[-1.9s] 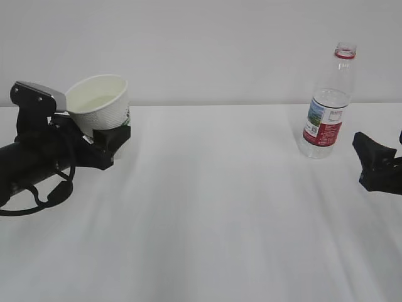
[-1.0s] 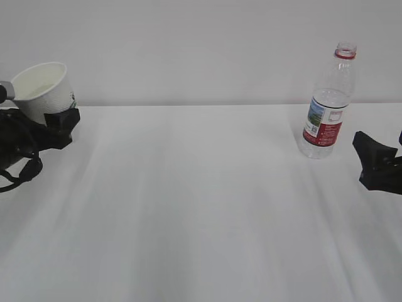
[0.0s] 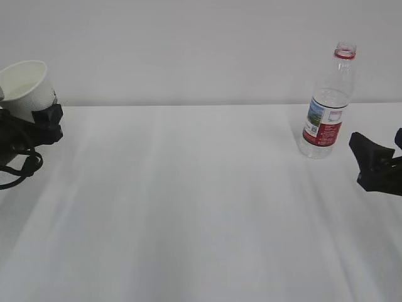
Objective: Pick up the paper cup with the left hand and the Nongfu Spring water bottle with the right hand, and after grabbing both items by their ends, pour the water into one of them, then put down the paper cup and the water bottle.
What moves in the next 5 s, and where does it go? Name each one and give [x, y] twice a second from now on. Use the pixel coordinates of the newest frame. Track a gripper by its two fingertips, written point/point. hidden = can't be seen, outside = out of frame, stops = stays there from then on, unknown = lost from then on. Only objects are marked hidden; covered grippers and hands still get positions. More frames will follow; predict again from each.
white paper cup: [29, 96] [41, 106] [53, 116] [58, 123] stops
robot's left gripper: [31, 108]/[60, 108] [42, 115]/[69, 115] [53, 127]/[79, 127] [56, 133]/[81, 133] [53, 134]/[84, 133] [49, 140]/[82, 140] [38, 146]/[72, 146] [23, 142]/[58, 142] [1, 104]/[39, 104] outside/[11, 76] outside
robot's right gripper: [351, 145]/[390, 139] [351, 145]/[390, 139] [347, 155]/[385, 149] [346, 160]/[383, 154] [345, 160]/[382, 154] [344, 160]/[381, 154] [344, 160]/[381, 154] [354, 149]/[394, 141] [373, 137]/outside [396, 124]/outside outside

